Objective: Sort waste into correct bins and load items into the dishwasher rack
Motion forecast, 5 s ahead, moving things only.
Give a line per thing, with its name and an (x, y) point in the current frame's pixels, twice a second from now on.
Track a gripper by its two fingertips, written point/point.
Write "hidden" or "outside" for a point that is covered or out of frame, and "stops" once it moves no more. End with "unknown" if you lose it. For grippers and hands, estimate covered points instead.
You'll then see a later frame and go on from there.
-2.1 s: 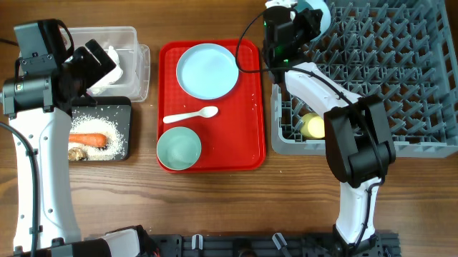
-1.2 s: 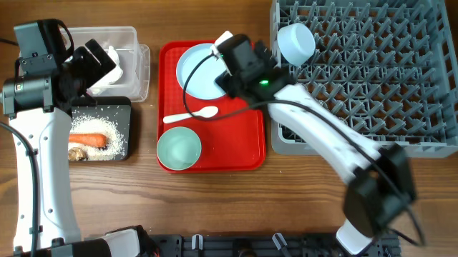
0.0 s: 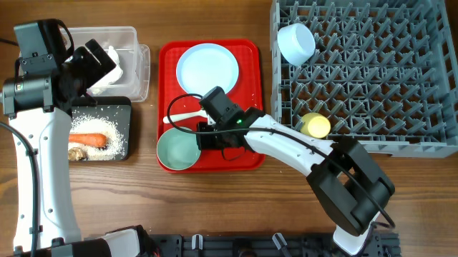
mint green bowl: (179, 148) (231, 118) (283, 88) (315, 69) (317, 69) hidden hidden hidden (296, 94) stops
light blue plate: (208, 71) (208, 71) (208, 71) (208, 71) (208, 71) (208, 71) (210, 65) (213, 54) (216, 44) hidden (357, 38)
white plastic spoon: (191, 115) (191, 115) (191, 115) (191, 115) (191, 115) (191, 115) (190, 122) (189, 134) (188, 146) stops
robot's right gripper: (198, 145)/(200, 145) (236, 107)/(236, 107) (346, 47)/(346, 47) (328, 59)/(328, 59) (320, 69)/(320, 69) (259, 80)/(289, 58) (207, 79)/(230, 78) (225, 93)/(230, 94) (249, 47)/(249, 47) outside (380, 18)/(387, 16)

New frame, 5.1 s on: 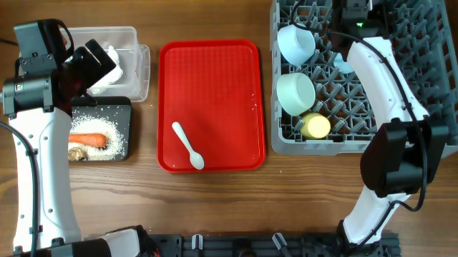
white plastic spoon: (188, 146) (188, 146) (184, 146) (191, 131) (334, 62) (337, 72) stops
robot's left gripper: (71, 81)/(105, 56) (71, 81)/(105, 56) (71, 81)/(105, 56) (71, 81)/(105, 56) (71, 81)/(105, 56) (71, 81)/(105, 56) (71, 81)/(105, 56) (71, 81)/(105, 56) (71, 81)/(105, 56) (68, 65)/(104, 42) (92, 130)/(125, 119)
robot's right gripper: (365, 21)/(398, 13) (179, 109)/(206, 93) (174, 147)/(184, 143) (182, 140)/(183, 139) (333, 48)/(334, 48) (321, 58)/(347, 61) (370, 70)/(421, 76) (334, 122)/(374, 120) (321, 133)/(357, 130) stops

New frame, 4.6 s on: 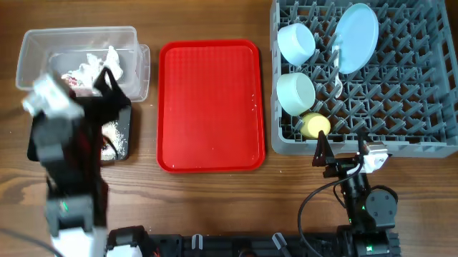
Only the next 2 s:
robot's left gripper: (72, 87)/(107, 68) (94, 131)/(127, 121) (107, 141)/(138, 130) stops

